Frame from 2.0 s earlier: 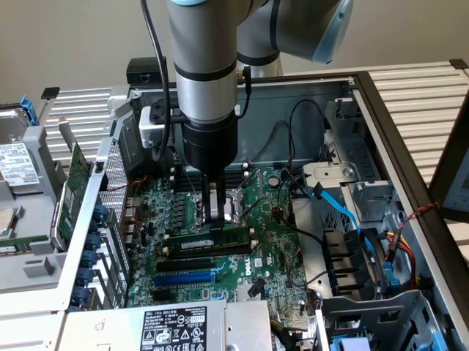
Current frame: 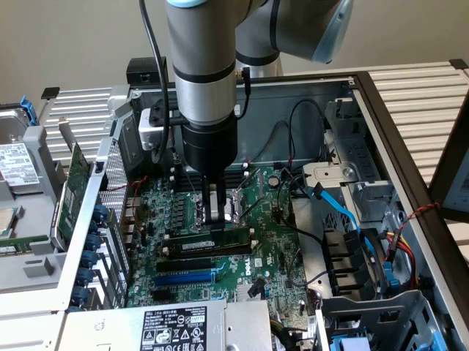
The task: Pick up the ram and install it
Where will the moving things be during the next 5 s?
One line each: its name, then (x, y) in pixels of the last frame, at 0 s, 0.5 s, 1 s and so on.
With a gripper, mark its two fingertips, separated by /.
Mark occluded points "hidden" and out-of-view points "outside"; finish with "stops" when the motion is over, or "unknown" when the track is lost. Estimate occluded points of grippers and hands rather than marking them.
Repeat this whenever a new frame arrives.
black robot gripper: (217, 246)/(217, 242) (217, 246)/(217, 242) (217, 246)/(217, 242) (217, 246)/(217, 243) (217, 246)/(217, 243) (217, 247)/(217, 243) (217, 247)/(217, 243) (216, 243)/(216, 239) (216, 237)/(216, 233) stops

